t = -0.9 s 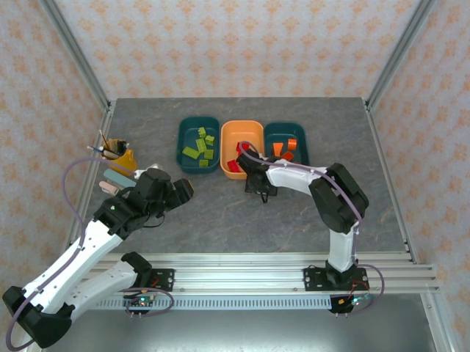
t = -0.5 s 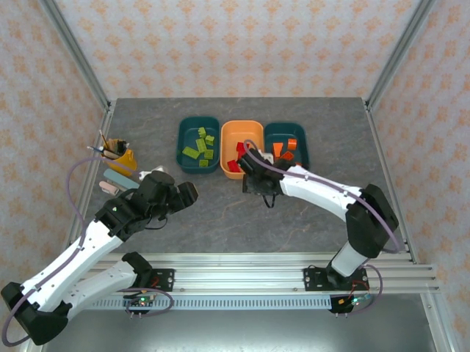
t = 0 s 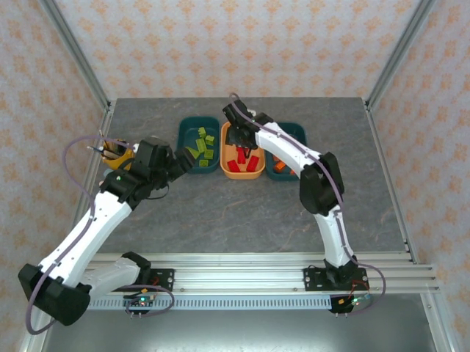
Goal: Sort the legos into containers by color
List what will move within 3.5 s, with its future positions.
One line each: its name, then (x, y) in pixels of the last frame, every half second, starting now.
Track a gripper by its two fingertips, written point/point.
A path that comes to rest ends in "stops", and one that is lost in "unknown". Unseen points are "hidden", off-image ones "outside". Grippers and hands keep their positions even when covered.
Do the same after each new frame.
robot's left gripper: (169, 172)/(189, 158) (173, 163)/(193, 150) (169, 163)/(190, 149) (151, 185)/(176, 172) (129, 193)/(159, 186) (127, 187)/(154, 181) (137, 165)/(162, 161) (139, 166)/(164, 163)
robot's right gripper: (233, 139)/(248, 142) (237, 134)/(251, 135) (236, 135)/(254, 138) (264, 140)/(292, 146) (330, 167)/(358, 181) (329, 178)/(355, 187) (324, 164)/(348, 172) (322, 162)/(346, 169)

